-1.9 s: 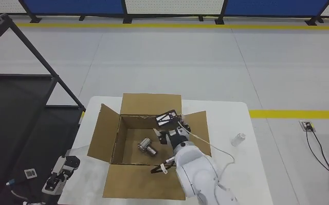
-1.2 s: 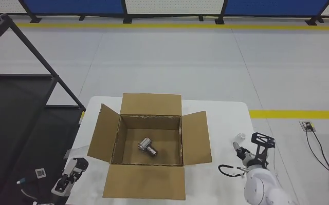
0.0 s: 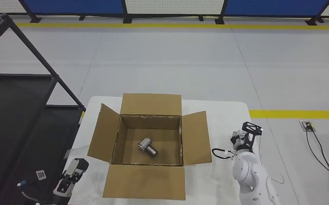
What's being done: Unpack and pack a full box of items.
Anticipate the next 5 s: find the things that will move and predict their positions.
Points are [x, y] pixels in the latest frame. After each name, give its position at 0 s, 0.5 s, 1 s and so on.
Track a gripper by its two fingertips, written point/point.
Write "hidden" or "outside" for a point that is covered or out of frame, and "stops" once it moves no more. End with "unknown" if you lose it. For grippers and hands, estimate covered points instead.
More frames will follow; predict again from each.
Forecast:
small white bottle: [239, 137] [221, 122] [162, 130] [150, 134] [156, 135] [159, 135] hidden hidden [159, 135] stops
robot's left gripper: [82, 160]/[75, 161] [84, 160]/[75, 159] [75, 161]/[63, 161] [70, 163]/[56, 164] [71, 164]/[58, 165] [73, 163]/[61, 165] [69, 162]/[55, 166] [81, 153]/[75, 157] [110, 153]/[112, 157] [125, 156]/[133, 158] [126, 156]/[135, 157]
robot's right gripper: [236, 132]/[241, 135] [221, 118]/[228, 118] [159, 124]/[165, 120] [148, 136]/[153, 132] [151, 137]/[160, 131] [143, 143]/[167, 126] [140, 145]/[167, 126] [142, 139]/[169, 120] [189, 129]/[212, 119] [196, 135]/[211, 129] [177, 142]/[182, 127]

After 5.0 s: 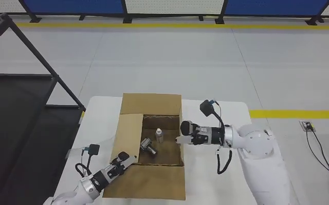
robot's left gripper: [126, 156]/[135, 157] [125, 156]/[133, 156] [126, 156]/[136, 155] [124, 153]/[132, 152] [94, 155]/[89, 156] [83, 167]/[82, 168] [102, 181]/[108, 184] [113, 189]/[118, 195] [116, 174]/[117, 180] [112, 157]/[113, 155] [115, 153]/[120, 149]
robot's right gripper: [177, 142]/[182, 127] [153, 144]/[164, 129] [149, 147]/[162, 130] [149, 144]/[162, 127] [159, 133]/[172, 119] [165, 113]/[182, 106] [171, 102]/[187, 102] [169, 104]/[182, 105] [169, 99]/[181, 99] [167, 96]/[177, 91] [158, 113]/[168, 105]

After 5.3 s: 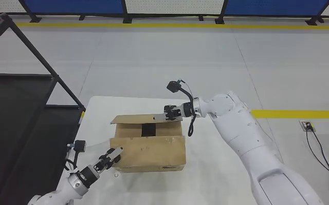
clear packing tape strip: [85, 150] [85, 150] [85, 150] [85, 150] [85, 150] [85, 150] [79, 138] [65, 129] [75, 126] [99, 123] [120, 120]
robot's left gripper: [116, 153]/[121, 149] [118, 150]/[123, 146] [121, 146]/[127, 141] [90, 150]/[88, 138] [96, 159]/[96, 144] [103, 153]/[99, 136] [93, 136]/[78, 123] [83, 123]/[66, 114] [92, 118]/[84, 112] [115, 119]/[122, 114] [130, 119]/[144, 114]
robot's right gripper: [154, 119]/[166, 112] [154, 120]/[165, 122] [162, 122]/[168, 133] [164, 131]/[171, 139] [165, 131]/[171, 138] [165, 132]/[171, 138] [165, 132]/[171, 139] [167, 127]/[172, 134] [171, 125]/[175, 133] [177, 127]/[179, 133] [187, 130]/[186, 135]

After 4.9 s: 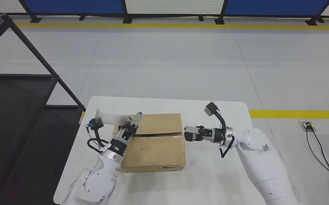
clear packing tape strip: [119, 121] [126, 118] [131, 124] [138, 127] [143, 129] [147, 130] [149, 131] [151, 132] stops
robot's left gripper: [127, 119]/[141, 114] [132, 118]/[147, 112] [137, 118]/[156, 116] [146, 116]/[171, 117] [158, 116]/[185, 117] [163, 113]/[191, 113] [170, 113]/[198, 113] [177, 116]/[206, 118] [127, 101]/[145, 95] [77, 138]/[83, 131] [83, 144]/[86, 138]
robot's right gripper: [186, 129]/[185, 134] [187, 131]/[186, 136] [187, 131]/[186, 135] [194, 132]/[191, 136] [203, 136]/[197, 140] [208, 136]/[201, 140] [213, 137]/[205, 141] [215, 138]/[206, 141] [212, 129]/[209, 129] [197, 129]/[199, 125] [183, 122]/[189, 121]

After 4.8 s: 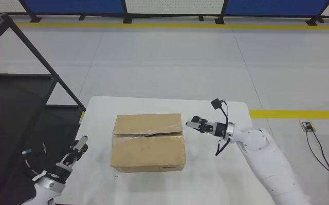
clear packing tape strip: [152, 131] [152, 131] [151, 133] [150, 135] stops
robot's left gripper: [81, 143]/[85, 137] [83, 145]/[86, 139] [88, 145]/[91, 140] [91, 145]/[94, 140] [103, 134]/[103, 128] [117, 130]/[118, 120] [119, 131]/[121, 122] stops
robot's right gripper: [187, 125]/[193, 121] [181, 119]/[182, 119] [178, 125]/[178, 125] [179, 130]/[179, 130] [180, 128]/[180, 128] [181, 129]/[181, 129] [182, 126]/[182, 129] [186, 123]/[187, 128] [188, 124]/[192, 129] [179, 148]/[181, 134] [161, 139]/[170, 132]

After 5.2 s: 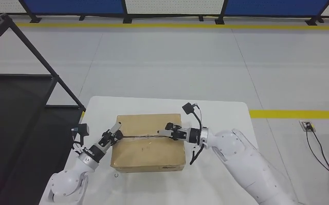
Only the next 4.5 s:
robot's left gripper: [118, 132]/[119, 123] [118, 131]/[118, 121] [113, 129]/[112, 120] [90, 136]/[84, 127] [75, 150]/[66, 143] [79, 152]/[71, 145] [84, 149]/[78, 141] [89, 148]/[84, 140] [92, 147]/[88, 140] [93, 147]/[91, 140]
robot's right gripper: [159, 133]/[167, 129] [155, 127]/[166, 131] [152, 128]/[162, 133] [139, 130]/[152, 135] [123, 134]/[139, 137] [111, 136]/[127, 139] [122, 131]/[137, 135] [136, 125]/[148, 130] [153, 127]/[165, 132] [172, 123]/[180, 132]

